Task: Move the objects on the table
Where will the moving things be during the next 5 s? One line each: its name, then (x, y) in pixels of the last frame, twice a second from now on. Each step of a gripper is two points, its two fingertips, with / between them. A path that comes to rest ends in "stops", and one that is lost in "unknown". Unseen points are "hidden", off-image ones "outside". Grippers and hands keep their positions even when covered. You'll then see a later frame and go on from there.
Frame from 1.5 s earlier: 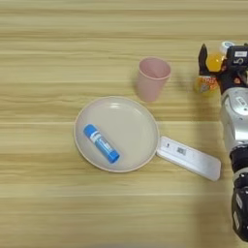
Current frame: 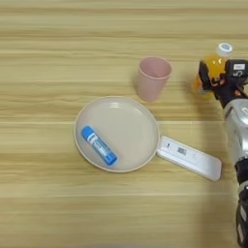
orange juice bottle: (212, 71) (223, 39) (233, 7) (209, 38) (164, 93) (138, 119) (135, 121) (132, 118) (132, 117) stops
black robot gripper: (201, 61)/(230, 60) outside outside (189, 47)/(219, 24) (151, 95)/(176, 68) (122, 124)/(143, 96) (121, 124)/(140, 98) (117, 119)/(138, 96) (116, 121)/(139, 96) (114, 124)/(141, 96) (114, 124)/(141, 95)

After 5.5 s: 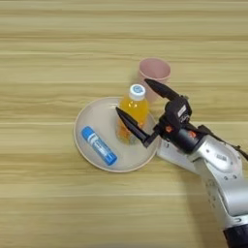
white remote control: (189, 158) (189, 158) (189, 158) (189, 158) (189, 158) (189, 158) (189, 158) (189, 158) (188, 159) (193, 146) (200, 131)
black robot gripper: (116, 107)/(145, 79) (137, 79)/(171, 47) (180, 94)/(204, 60) (186, 140)/(200, 100) (188, 165)/(196, 125) (187, 180)/(194, 140) (182, 178)/(188, 141) (177, 172)/(183, 143) (175, 168)/(181, 145) (181, 152)/(188, 132) (188, 135)/(198, 119)

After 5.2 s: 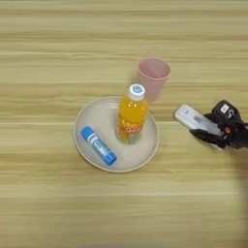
white remote control: (202, 127) (201, 120) stops
pink plastic cup: (153, 78) (153, 78) (153, 78) (153, 78) (153, 78) (153, 78) (153, 78) (153, 78) (150, 78) (151, 62) (152, 38)
black robot gripper: (189, 131)/(201, 116) (184, 123)/(198, 107) (162, 104)/(186, 86) (151, 102)/(176, 87) (146, 98)/(172, 84) (142, 93)/(167, 81) (140, 89)/(166, 78) (137, 84)/(163, 73) (133, 79)/(161, 70) (133, 63)/(163, 53) (131, 40)/(164, 29)

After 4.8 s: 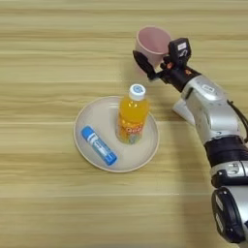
pink plastic cup: (152, 50) (151, 21) (135, 15) (101, 74) (76, 156) (78, 185) (78, 189) stops
black robot gripper: (133, 51)/(165, 41) (127, 23)/(163, 10) (108, 18)/(147, 1) (78, 95)/(106, 55) (59, 189)/(70, 128) (67, 216)/(73, 157) (68, 220)/(74, 163) (69, 225)/(73, 162) (67, 222)/(71, 158) (64, 213)/(68, 151) (72, 160)/(83, 104)

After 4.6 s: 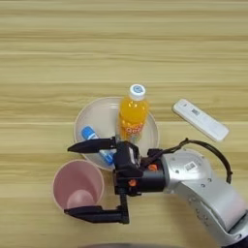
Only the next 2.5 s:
black robot gripper: (64, 211)/(67, 150) (74, 147)/(86, 92) (95, 93)/(115, 47) (125, 76)/(146, 39) (132, 96)/(149, 61) (124, 118)/(137, 83)

